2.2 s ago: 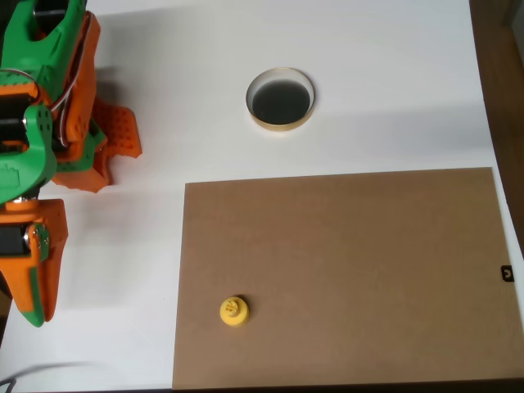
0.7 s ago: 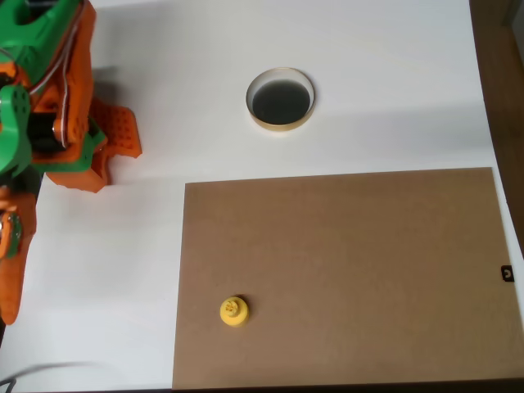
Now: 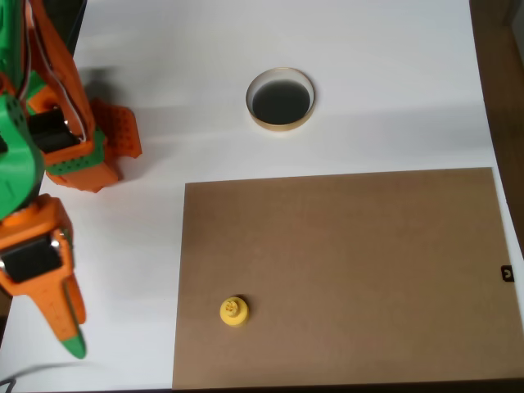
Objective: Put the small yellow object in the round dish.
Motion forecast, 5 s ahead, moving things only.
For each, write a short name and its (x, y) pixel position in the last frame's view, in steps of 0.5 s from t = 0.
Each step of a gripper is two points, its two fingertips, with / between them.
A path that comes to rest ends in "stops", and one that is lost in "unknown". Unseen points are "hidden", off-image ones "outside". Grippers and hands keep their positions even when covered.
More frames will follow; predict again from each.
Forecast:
small yellow peg: (234, 311) (234, 311) (234, 311) (234, 311) (234, 311) (234, 311) (234, 311) (234, 311) (234, 312) (236, 311) (245, 298)
gripper: (81, 325)/(80, 350) (111, 326)/(119, 356) (159, 319)/(176, 351) (193, 310)/(219, 343) (213, 289)/(244, 321) (217, 284)/(246, 316) (219, 291)/(245, 320) (217, 301)/(234, 320) (224, 300)/(240, 318) (224, 300)/(236, 312) (228, 293)/(241, 304)

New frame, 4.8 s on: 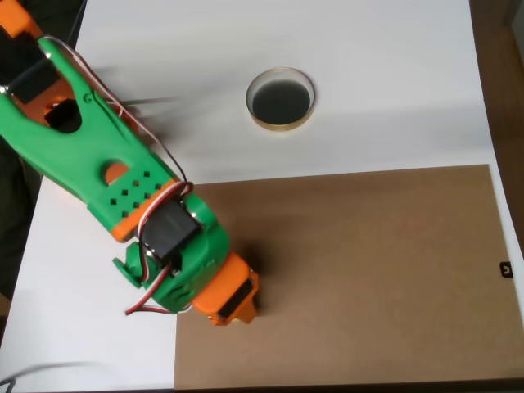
small yellow peg: (239, 309) (261, 268) (287, 201) (295, 137) (283, 91) (269, 91) (271, 79) (277, 80) (275, 88) (273, 95) (273, 95)
gripper: (226, 297)/(238, 308) (249, 257)/(264, 264) (277, 199)/(295, 201) (283, 139)/(301, 136) (269, 95)/(285, 90) (255, 100)/(270, 94) (261, 85)/(274, 77) (267, 87)/(281, 80) (264, 90)/(285, 79) (253, 104)/(280, 90) (244, 179)/(279, 168)

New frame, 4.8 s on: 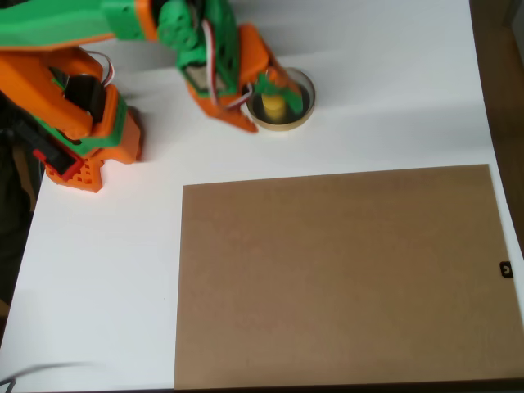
gripper: (256, 132)/(287, 118) (203, 229)/(239, 225) (143, 297)/(170, 310) (48, 358)/(42, 388) (74, 343)/(64, 370) (111, 314)/(104, 338) (112, 297)/(105, 315) (121, 292)/(119, 298) (119, 293)/(119, 293) (117, 296)/(117, 296) (111, 307)/(111, 307)

